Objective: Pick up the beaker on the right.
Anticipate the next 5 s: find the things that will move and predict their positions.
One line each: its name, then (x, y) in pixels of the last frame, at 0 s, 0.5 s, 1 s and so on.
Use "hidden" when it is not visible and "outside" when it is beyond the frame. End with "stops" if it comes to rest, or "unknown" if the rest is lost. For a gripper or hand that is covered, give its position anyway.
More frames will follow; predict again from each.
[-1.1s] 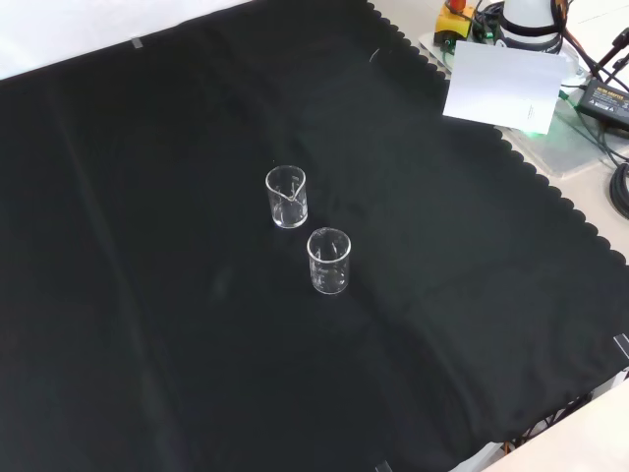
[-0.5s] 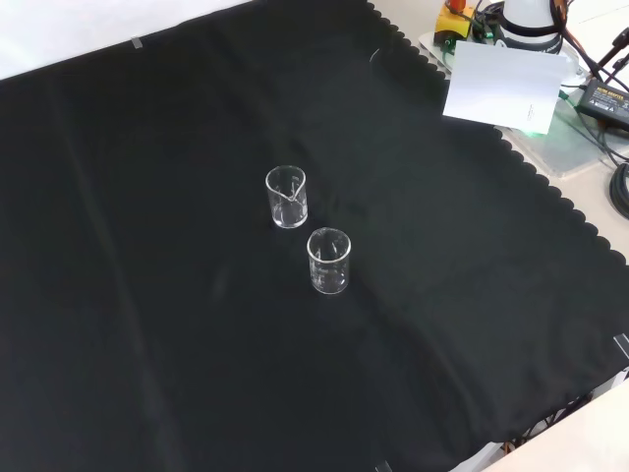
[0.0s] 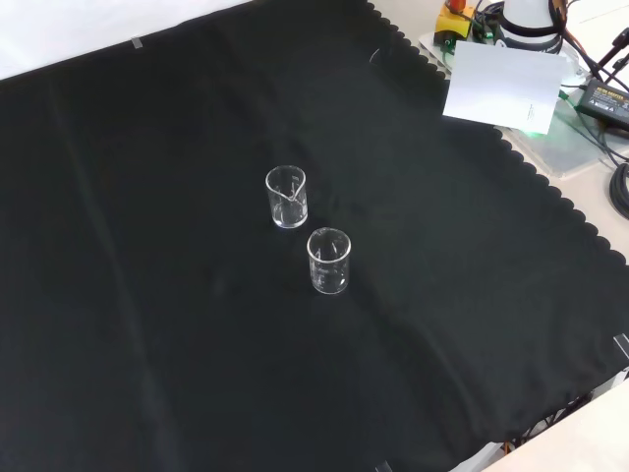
robot's hand: outside outside (260, 43) (256, 56) (261, 84) (280, 128) (297, 160) (290, 164) (285, 169) (285, 173) (282, 179)

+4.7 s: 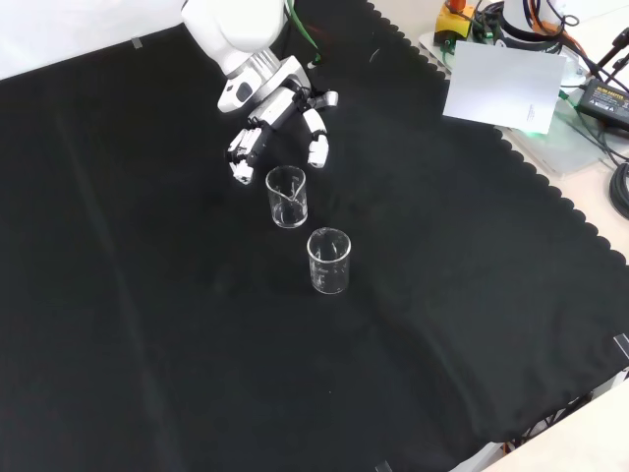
clear glass beaker: (287, 197) (287, 197) (287, 197) (287, 197) (287, 197) (287, 197) (287, 197) (289, 199) (288, 197) (287, 186) (289, 171)
robot's hand: (284, 174) (282, 184) (285, 192) (287, 196) (288, 200) (287, 201) (287, 202) (289, 208) (288, 208) (294, 197) (294, 180)

